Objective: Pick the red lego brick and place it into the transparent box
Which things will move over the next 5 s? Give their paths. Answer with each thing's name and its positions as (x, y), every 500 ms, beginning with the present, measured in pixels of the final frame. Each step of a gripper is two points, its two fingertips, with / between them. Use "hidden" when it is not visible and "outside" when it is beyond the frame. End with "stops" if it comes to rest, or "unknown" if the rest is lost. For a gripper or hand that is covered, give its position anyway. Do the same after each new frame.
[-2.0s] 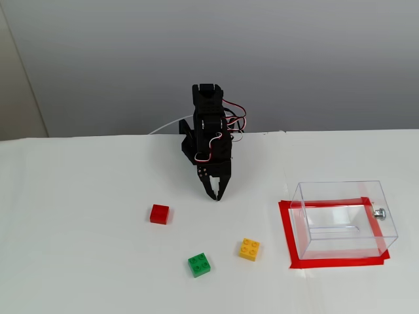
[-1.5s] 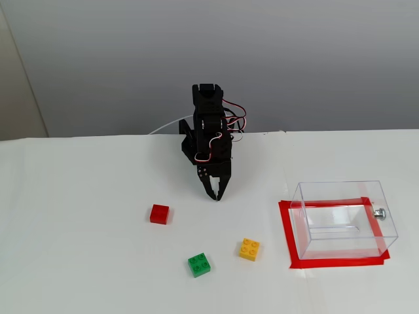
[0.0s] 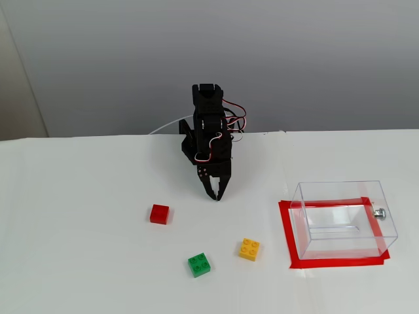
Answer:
gripper: (215, 200)/(215, 200) (215, 200)/(215, 200) (212, 202)/(212, 202) (195, 203)/(195, 202) (175, 198)/(175, 198) (159, 203)/(159, 203) (159, 208)/(159, 208) (164, 209)/(164, 209) (166, 209)/(135, 203) (170, 211)/(138, 206) (170, 216)/(138, 211)

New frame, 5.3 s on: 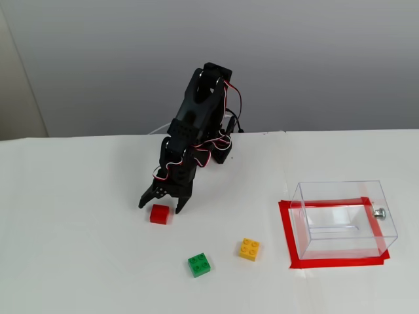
red lego brick: (160, 215) (160, 215) (160, 215) (161, 215) (164, 216) (163, 215) (158, 213) (176, 209) (233, 207) (281, 196) (317, 191)
gripper: (174, 214)/(142, 210) (173, 219)/(142, 212) (173, 219)/(143, 211) (174, 218)/(144, 211) (174, 219)/(161, 216) (169, 222)/(156, 219) (166, 219)/(152, 214) (184, 218)/(168, 214) (240, 213)/(224, 215) (287, 195)/(275, 202) (323, 191)/(314, 200)

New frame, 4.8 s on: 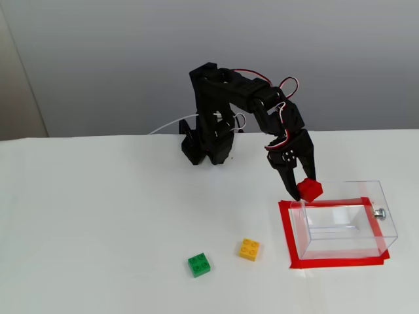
red lego brick: (310, 190) (328, 194) (347, 199) (345, 208) (346, 227) stops
gripper: (311, 191)/(301, 199) (335, 190)/(328, 200) (346, 193)/(340, 203) (346, 192)/(340, 203) (348, 190)/(339, 207) (347, 192)/(346, 194) (321, 192)/(321, 192) (251, 183)/(251, 183) (224, 187)/(224, 187) (224, 197)/(224, 197) (223, 197)/(223, 197)

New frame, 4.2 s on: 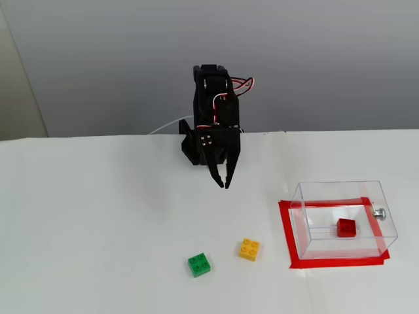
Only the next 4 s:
gripper: (225, 192)/(225, 192) (223, 197)/(223, 197) (225, 198)/(225, 198) (223, 211)/(223, 211) (220, 207)/(220, 207) (216, 200)/(216, 200) stops

